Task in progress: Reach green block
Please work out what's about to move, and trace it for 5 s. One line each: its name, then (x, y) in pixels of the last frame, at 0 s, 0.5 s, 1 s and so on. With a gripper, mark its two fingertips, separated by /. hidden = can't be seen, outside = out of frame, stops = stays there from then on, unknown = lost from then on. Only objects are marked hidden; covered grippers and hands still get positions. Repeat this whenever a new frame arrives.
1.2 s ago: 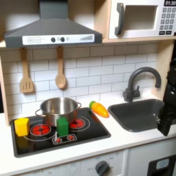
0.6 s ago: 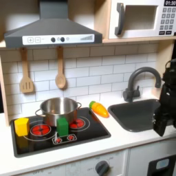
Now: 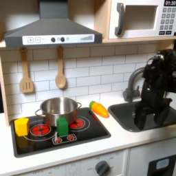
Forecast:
gripper: (140, 127)/(155, 123) (123, 124)/(138, 120) (106, 120)/(121, 117) (94, 119)/(109, 115) (83, 115)/(98, 111) (73, 111)/(88, 108) (67, 112)/(82, 108) (62, 114)/(77, 111) (57, 113)/(72, 111) (56, 115)/(71, 113) (57, 118)/(72, 116)

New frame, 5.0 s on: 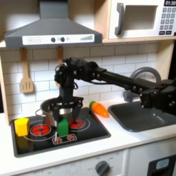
gripper: (57, 118)/(72, 116) (57, 120)/(71, 118) (54, 123)/(69, 121) (54, 128)/(69, 125) (55, 130)/(70, 128) (54, 132)/(69, 129) (56, 131)/(71, 129) (57, 133)/(71, 130) stops

